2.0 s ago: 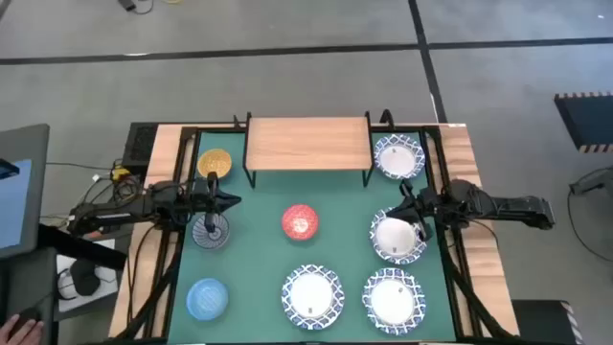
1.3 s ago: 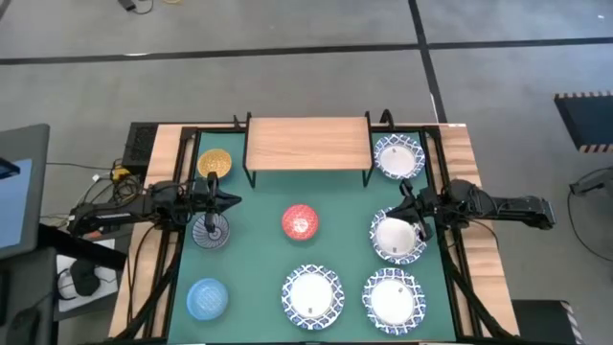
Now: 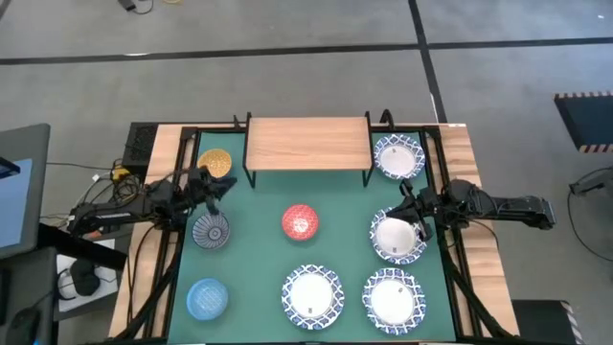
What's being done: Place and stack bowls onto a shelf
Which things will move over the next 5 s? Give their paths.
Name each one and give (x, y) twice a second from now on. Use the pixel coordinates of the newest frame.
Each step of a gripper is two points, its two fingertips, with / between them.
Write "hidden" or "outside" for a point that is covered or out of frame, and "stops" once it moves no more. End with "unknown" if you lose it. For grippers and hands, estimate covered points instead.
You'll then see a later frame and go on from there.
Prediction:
yellow bowl: (215, 164) (215, 164) (215, 164) (215, 164) (215, 164) (215, 164) (213, 161) (209, 142) (226, 130) (268, 125) (284, 131)
robot's left gripper: (237, 180)/(237, 180) (226, 160)/(226, 160) (213, 152)/(215, 152) (205, 161)/(216, 159) (188, 162)/(200, 160) (195, 167)/(201, 166) (198, 161)/(198, 161) (191, 140)/(191, 140) (213, 118)/(213, 118) (255, 107)/(255, 107) (274, 109)/(274, 109)
robot's right gripper: (387, 215)/(387, 215) (387, 215)/(387, 215) (387, 215)/(387, 214) (384, 195)/(384, 195) (383, 197)/(383, 197) (384, 196)/(384, 195) (388, 177)/(388, 177) (394, 166)/(393, 165) (385, 150)/(387, 148) (328, 116)/(333, 110) (294, 117)/(302, 104)

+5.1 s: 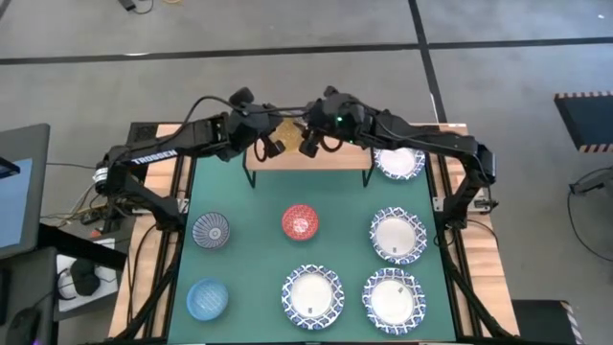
yellow bowl: (286, 133) (288, 133) (296, 130) (306, 123) (307, 121) (289, 132) (280, 133) (278, 131) stops
robot's left gripper: (275, 110)/(275, 110) (277, 112)/(277, 112) (289, 121)/(289, 121) (289, 122)/(289, 123) (257, 102)/(260, 104) (249, 116)/(253, 119) (246, 120)/(250, 122) (241, 124)/(245, 127) (226, 153)/(230, 156) (219, 173)/(222, 175) (240, 172)/(242, 176)
robot's right gripper: (294, 121)/(301, 108) (300, 120)/(304, 113) (304, 122)/(306, 118) (308, 117)/(308, 116) (320, 119)/(321, 119) (298, 123)/(299, 123) (289, 126)/(291, 125) (286, 127)/(294, 121) (302, 138)/(310, 130) (304, 175)/(313, 169) (314, 215)/(325, 208)

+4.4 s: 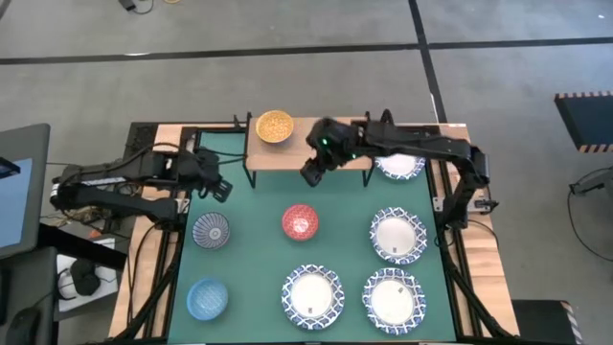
red bowl: (300, 222) (300, 222) (300, 222) (300, 222) (300, 226) (299, 227) (292, 224) (284, 220) (277, 202) (271, 128) (273, 122)
robot's left gripper: (220, 174)/(223, 177) (237, 168)/(239, 171) (244, 184)/(247, 187) (242, 204)/(245, 207) (246, 216)/(252, 221) (272, 213)/(277, 219) (281, 208)/(285, 214) (277, 210)/(278, 211) (274, 193)/(274, 193) (257, 103)/(257, 104) (266, 111)/(266, 112)
robot's right gripper: (302, 170)/(310, 163) (312, 209)/(323, 203) (319, 220)/(329, 213) (314, 231)/(325, 226) (307, 223)/(317, 219) (310, 221)/(311, 220) (304, 216)/(305, 215) (292, 208)/(295, 206) (292, 208)/(303, 197) (305, 186)/(317, 176) (313, 188)/(326, 178)

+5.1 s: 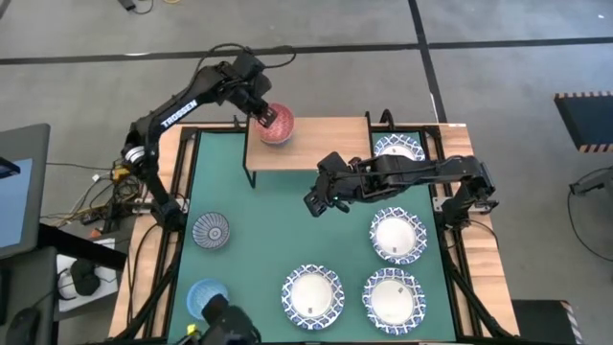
robot's left gripper: (266, 111)/(267, 112) (265, 108)/(269, 112) (253, 114)/(258, 118) (249, 102)/(254, 106) (253, 119)/(258, 123) (257, 106)/(262, 110) (254, 114)/(258, 118) (247, 106)/(252, 111) (239, 107)/(244, 111) (232, 112)/(237, 117) (237, 148)/(242, 152)
robot's right gripper: (313, 188)/(326, 178) (317, 190)/(330, 180) (318, 192)/(331, 182) (316, 194)/(329, 184) (313, 198)/(325, 188) (312, 200)/(326, 190) (312, 198)/(326, 188) (312, 198)/(326, 188) (312, 198)/(326, 188) (310, 201)/(323, 191) (292, 218)/(303, 209)

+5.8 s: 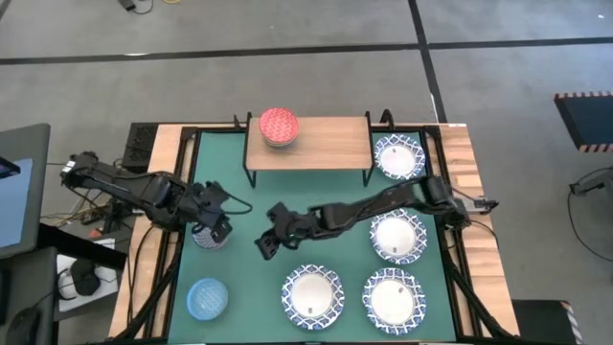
navy striped bowl: (211, 231) (212, 231) (216, 232) (221, 235) (233, 241) (244, 226) (254, 225) (259, 193) (265, 128) (274, 117) (276, 120)
robot's left gripper: (226, 213)/(230, 219) (201, 214)/(205, 219) (200, 215)/(204, 220) (200, 218)/(204, 223) (208, 218)/(212, 223) (233, 208)/(236, 213) (246, 212)/(246, 212) (253, 177)/(253, 177) (254, 108)/(254, 108) (266, 104)/(266, 104) (265, 107)/(267, 110)
robot's right gripper: (255, 240)/(265, 233) (224, 230)/(234, 224) (228, 227)/(237, 222) (233, 225)/(235, 224) (242, 226)/(243, 225) (253, 206)/(253, 205) (262, 208)/(263, 206) (291, 193)/(300, 179) (314, 161)/(326, 148) (320, 157)/(333, 146) (325, 158)/(338, 147)

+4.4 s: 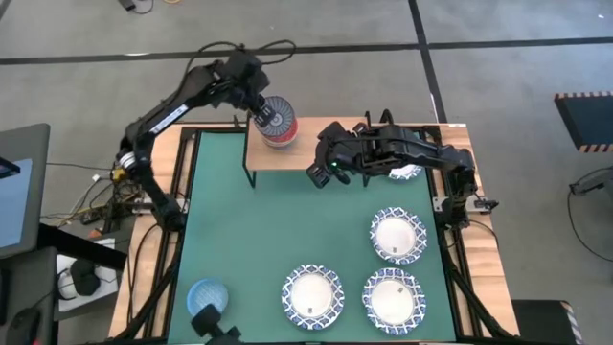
light blue bowl: (207, 299) (207, 299) (207, 299) (207, 299) (207, 299) (207, 299) (207, 299) (207, 299) (211, 295) (229, 271) (258, 237)
robot's left gripper: (263, 102)/(263, 102) (268, 107)/(269, 109) (256, 98)/(261, 104) (251, 111)/(256, 118) (245, 182)/(248, 192) (229, 206)/(231, 218) (209, 256)/(209, 266) (209, 274)/(208, 283) (212, 278)/(212, 279) (230, 255)/(230, 255) (256, 216)/(256, 216)
robot's right gripper: (320, 156)/(333, 145) (325, 158)/(338, 147) (324, 163)/(336, 151) (315, 178)/(326, 165) (284, 224)/(294, 209) (238, 268)/(246, 256) (230, 278)/(240, 270) (230, 279)/(240, 271) (247, 261)/(257, 249) (286, 216)/(298, 203) (311, 222)/(319, 207)

